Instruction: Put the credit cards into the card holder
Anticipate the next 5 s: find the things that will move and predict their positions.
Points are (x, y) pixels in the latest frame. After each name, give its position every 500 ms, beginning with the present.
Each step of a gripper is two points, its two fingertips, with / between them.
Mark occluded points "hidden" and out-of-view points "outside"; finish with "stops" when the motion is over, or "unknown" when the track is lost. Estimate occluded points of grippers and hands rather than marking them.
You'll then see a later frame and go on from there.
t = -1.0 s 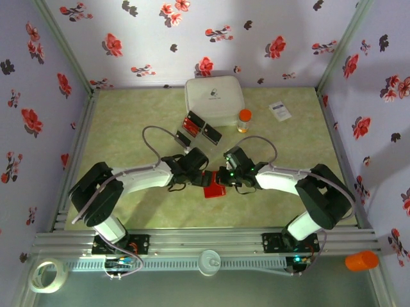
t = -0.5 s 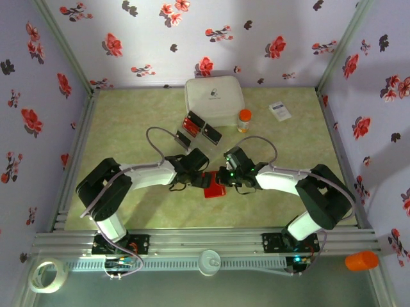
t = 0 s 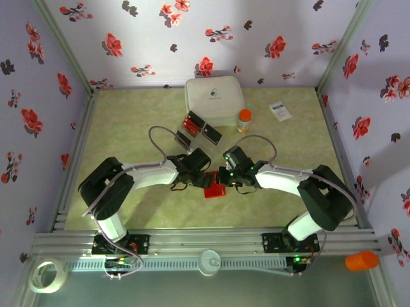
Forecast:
robot's left gripper: (186, 174)/(208, 178) (187, 174)/(208, 178) (187, 174)/(208, 178) (187, 174)/(208, 178) (187, 174)/(208, 178) (187, 174)/(208, 178) (187, 174)/(208, 178) (187, 174)/(208, 178) (187, 174)/(208, 178) (180, 166)/(203, 169) (139, 145)/(163, 141)
robot's right gripper: (216, 179)/(216, 179) (215, 179)/(216, 179) (215, 180)/(216, 180) (215, 181)/(216, 181) (215, 181)/(215, 181) (214, 181)/(215, 181) (214, 181)/(215, 181) (215, 180)/(215, 180) (214, 180)/(220, 180) (228, 166)/(241, 169) (258, 151)/(280, 158)

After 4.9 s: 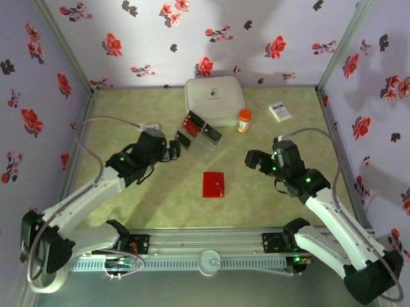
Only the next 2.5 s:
robot's left gripper: (148, 145)/(172, 141) (107, 148)/(132, 140) (97, 154)/(120, 147) (103, 147)/(125, 141) (111, 141)/(133, 138) (111, 141)/(133, 138)
robot's right gripper: (251, 154)/(272, 161) (283, 139)/(308, 149) (291, 141)/(314, 150) (282, 140)/(304, 146) (280, 139)/(302, 145) (279, 138)/(301, 143)

